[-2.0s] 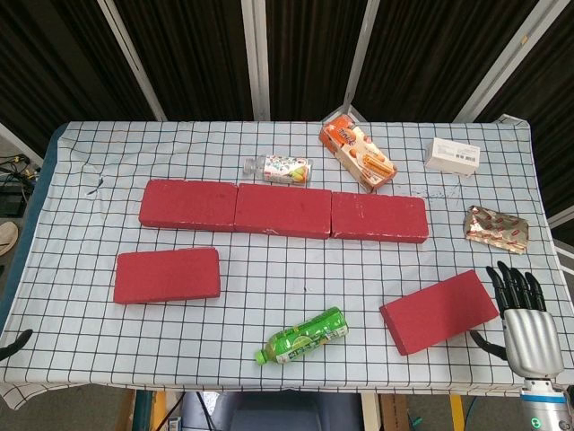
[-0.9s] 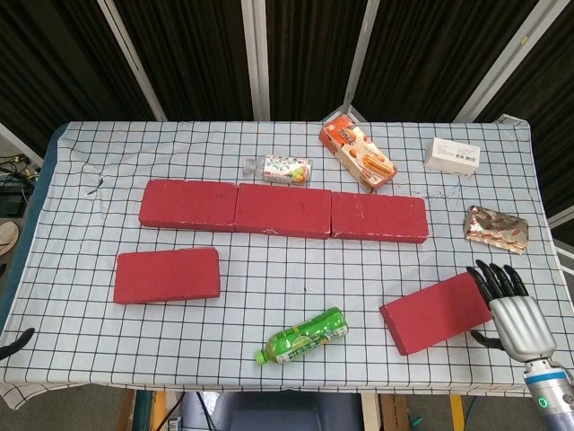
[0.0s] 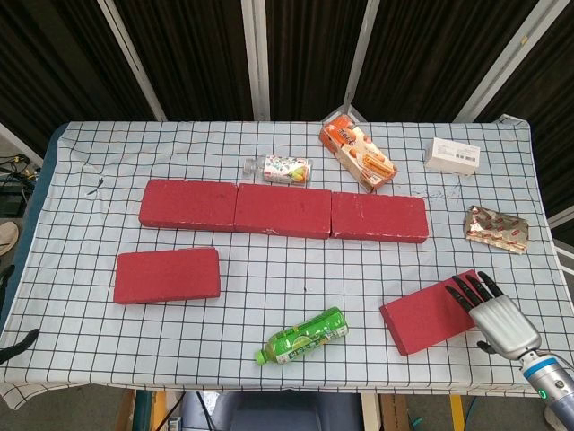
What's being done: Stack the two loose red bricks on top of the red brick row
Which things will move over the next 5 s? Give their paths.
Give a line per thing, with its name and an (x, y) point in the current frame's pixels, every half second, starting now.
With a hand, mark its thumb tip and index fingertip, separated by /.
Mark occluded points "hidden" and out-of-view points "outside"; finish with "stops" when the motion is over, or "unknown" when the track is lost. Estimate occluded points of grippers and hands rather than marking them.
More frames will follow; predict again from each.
red brick: (439, 312) (439, 312) (439, 312) (437, 309) (438, 310) (436, 283) (418, 237) (371, 216) (349, 206) (339, 202) (336, 206)
left robot hand: (38, 330)/(13, 266) (36, 330)/(11, 265) (37, 330)/(12, 265) (36, 329)/(11, 264) (35, 329)/(10, 264) (36, 327)/(12, 263) (32, 319)/(2, 256) (23, 312)/(0, 252) stops
right robot hand: (478, 344)/(447, 286) (458, 345)/(424, 290) (450, 345)/(415, 292) (440, 340)/(402, 288) (439, 342)/(400, 290) (434, 314)/(400, 259) (412, 268)/(383, 210) (358, 240)/(344, 183) (332, 231)/(322, 173) (323, 228)/(311, 171) (321, 231)/(309, 175)

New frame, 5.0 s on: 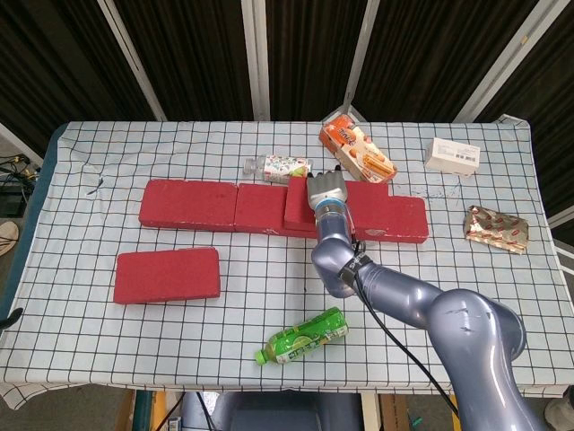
left robot hand: (22, 309)/(0, 250) (20, 309)/(0, 250) (20, 309)/(0, 250) (20, 309)/(0, 250) (20, 309)/(0, 250) (21, 309)/(0, 250) (21, 309)/(0, 250) (19, 310)/(0, 250) (25, 313)/(0, 252) (35, 321)/(8, 257) (56, 321)/(38, 256)
right robot hand: (321, 231)/(309, 175) (322, 232)/(310, 176) (321, 231)/(308, 177) (320, 231)/(308, 176) (320, 231)/(308, 175) (320, 231)/(309, 175) (319, 231)/(307, 175) (323, 228)/(313, 171) (355, 232)/(346, 169) (434, 271)/(441, 201) (490, 323)/(512, 255)

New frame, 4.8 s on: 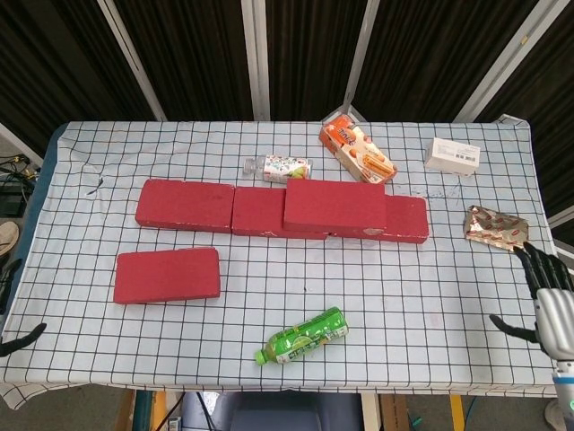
red brick: (167, 276) (167, 276) (167, 276) (167, 276) (167, 276) (168, 276) (169, 276) (169, 276) (169, 276) (169, 269) (179, 236)
left robot hand: (45, 325)/(21, 260) (73, 315)/(63, 249) (102, 305)/(106, 239) (131, 301)/(140, 239) (145, 300)/(155, 241) (153, 299)/(164, 242) (158, 301)/(170, 244) (159, 302)/(172, 245) (160, 301)/(173, 246) (161, 296)/(172, 242) (167, 262)/(183, 207)
right robot hand: (491, 317)/(516, 249) (488, 332)/(507, 265) (486, 345)/(500, 277) (488, 345)/(504, 277) (489, 345)/(505, 278) (490, 345)/(507, 278) (492, 345)/(510, 278) (493, 345)/(511, 278) stops

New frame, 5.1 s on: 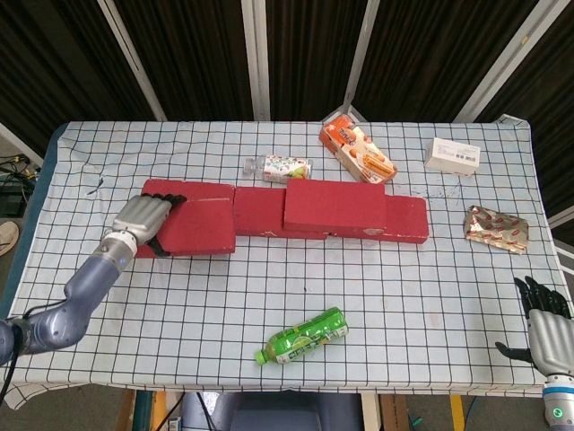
red brick: (181, 228) (184, 181) (209, 186) (220, 191) (227, 197) (233, 201) stops
left robot hand: (169, 254)/(186, 198) (176, 205)/(194, 151) (202, 207)/(221, 157) (212, 212)/(231, 163) (217, 216)/(237, 168) (222, 219)/(243, 172) (224, 218)/(245, 172) (227, 221)/(248, 174) (226, 221)/(248, 171) (224, 219)/(247, 170) (218, 220)/(243, 171)
right robot hand: (497, 344)/(516, 279) (503, 339)/(526, 276) (508, 338)/(531, 276) (508, 338)/(531, 276) (509, 338)/(533, 277) (510, 338)/(535, 277) (511, 338)/(536, 277) (512, 339)/(537, 277) (512, 339)/(538, 277) (513, 340)/(539, 279) (517, 342)/(544, 282)

